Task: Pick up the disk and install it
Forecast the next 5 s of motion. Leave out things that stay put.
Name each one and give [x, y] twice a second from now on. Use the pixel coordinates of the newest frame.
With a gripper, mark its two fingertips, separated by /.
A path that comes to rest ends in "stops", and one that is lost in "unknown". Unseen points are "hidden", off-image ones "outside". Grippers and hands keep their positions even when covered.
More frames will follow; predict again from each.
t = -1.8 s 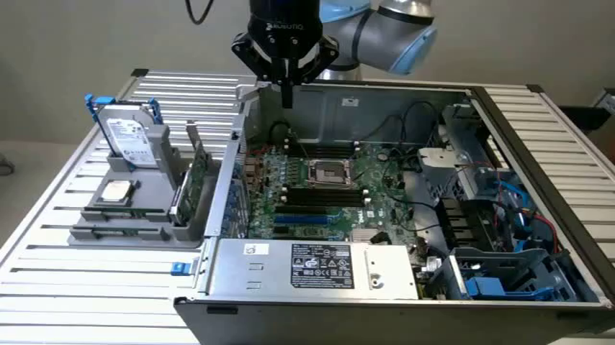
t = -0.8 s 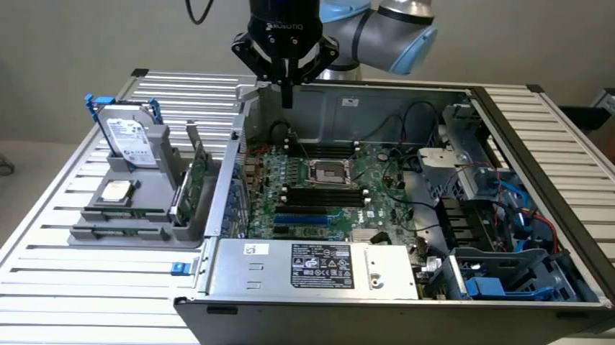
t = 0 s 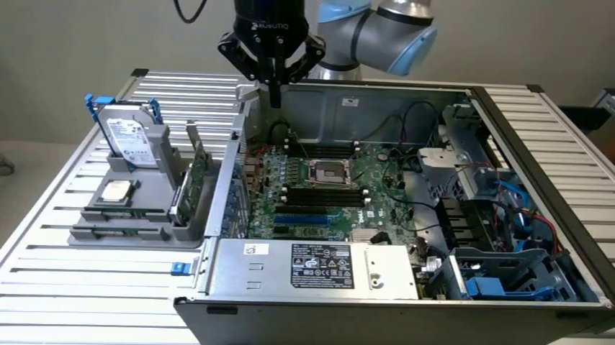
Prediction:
gripper: [275, 104]/[275, 104] [261, 103]/[260, 103] [246, 103]/[246, 103] [233, 103]/[232, 103] [219, 102]/[218, 102] [205, 102]/[205, 102] [192, 101]/[191, 101] [180, 101]/[180, 101] [172, 101]/[172, 101] stops

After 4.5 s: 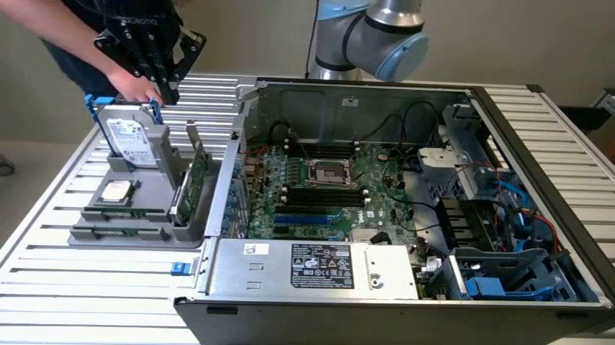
gripper: [172, 101]/[172, 101] [172, 101]/[172, 101] [172, 101]/[172, 101] [172, 101]/[171, 101] [171, 101]/[170, 101] [168, 101]/[168, 101] [163, 101]/[163, 101] [163, 101]/[162, 101] [160, 100]/[159, 100] [156, 96]/[155, 96] [151, 88]/[151, 88]

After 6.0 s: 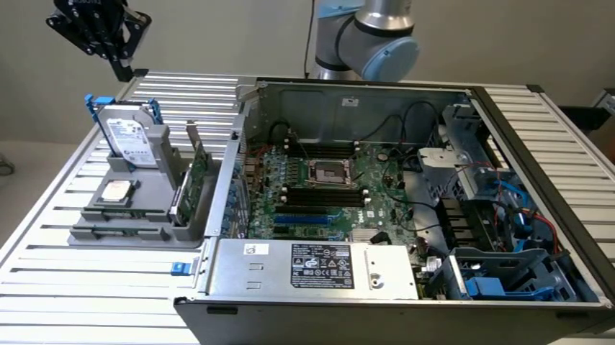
gripper: [128, 79]/[127, 79] [114, 75]/[114, 75] [105, 73]/[104, 73] stops

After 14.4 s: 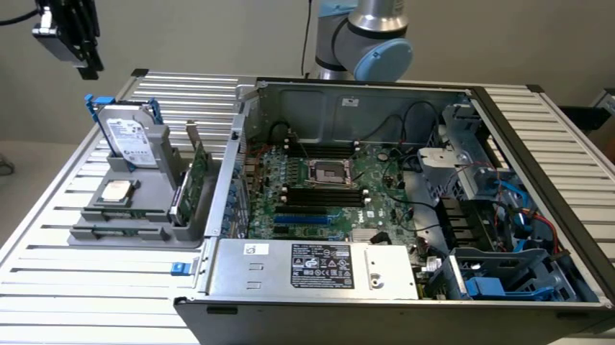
gripper: [96, 70]/[92, 77] [99, 70]/[91, 83] [99, 75]/[93, 88] [99, 80]/[94, 93] [102, 85]/[96, 98] [104, 89]/[99, 102] [108, 93]/[101, 106] [113, 98]/[106, 112] [110, 103]/[102, 117] [111, 106]/[103, 120] [112, 108]/[104, 122]

